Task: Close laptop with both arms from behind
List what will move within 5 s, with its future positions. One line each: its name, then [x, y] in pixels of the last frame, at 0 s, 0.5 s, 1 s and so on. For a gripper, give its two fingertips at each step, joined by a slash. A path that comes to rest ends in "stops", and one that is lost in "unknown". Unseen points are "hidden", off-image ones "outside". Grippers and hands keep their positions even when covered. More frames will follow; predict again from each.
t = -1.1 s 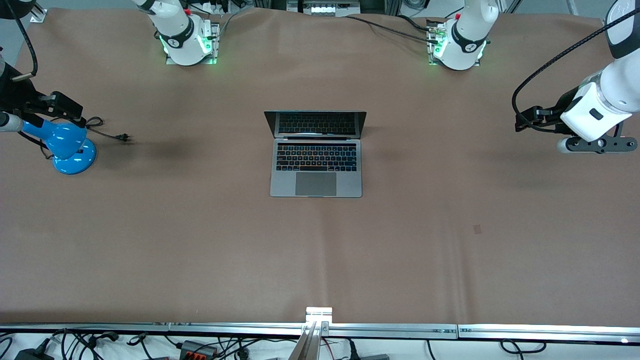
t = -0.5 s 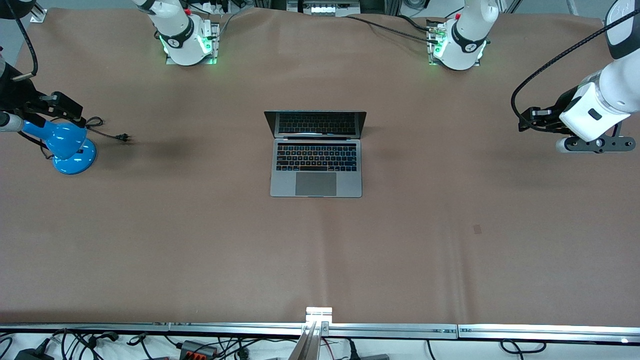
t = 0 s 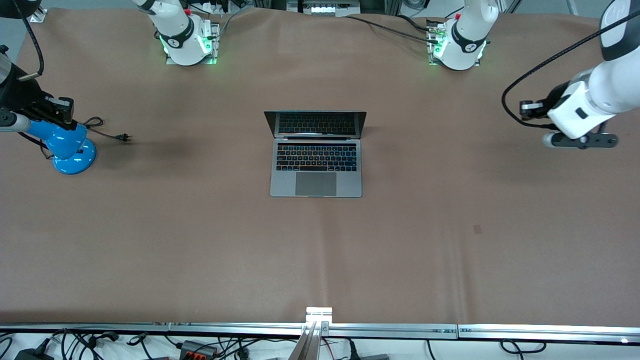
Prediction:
silver laptop: [316, 154] [316, 154] [316, 154] [316, 154] [316, 155] [316, 162] [316, 167] stops
robot's left gripper: [522, 117]/[524, 117] [456, 113]/[457, 113] [389, 90]/[389, 90] [357, 80]/[358, 80] [355, 106]/[355, 106] [354, 127]/[355, 127] [356, 146]/[357, 146] [357, 162]/[358, 162] [351, 168]/[352, 168] [353, 169]/[353, 169] [385, 161]/[385, 161]
robot's right gripper: [69, 127]/[75, 127] [90, 125]/[90, 125] [177, 113]/[178, 113] [252, 98]/[252, 98] [274, 100]/[275, 100] [274, 118]/[274, 118] [277, 144]/[277, 144] [276, 170]/[277, 170] [279, 176]/[280, 176] [281, 178]/[282, 178] [243, 183]/[243, 183]

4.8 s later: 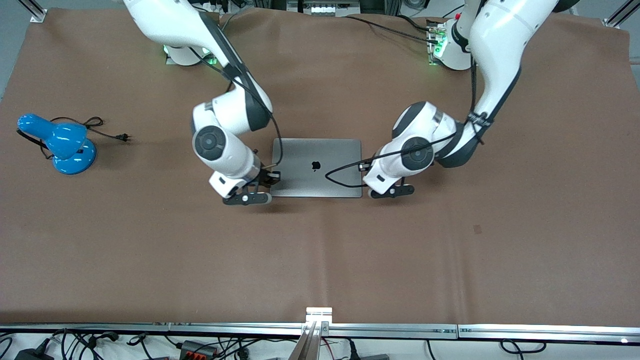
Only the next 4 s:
robot's left gripper: [370, 167]/[370, 167] [432, 153]/[433, 153] [509, 134]/[523, 134] [521, 138]/[558, 136] [527, 137]/[565, 135] stops
robot's right gripper: [268, 185]/[268, 185] [197, 171]/[197, 171] [153, 170]/[153, 170] [115, 174]/[141, 173] [50, 185]/[90, 185] [31, 170]/[72, 171] [42, 142]/[81, 143] [44, 138]/[84, 138] [45, 137]/[84, 138]

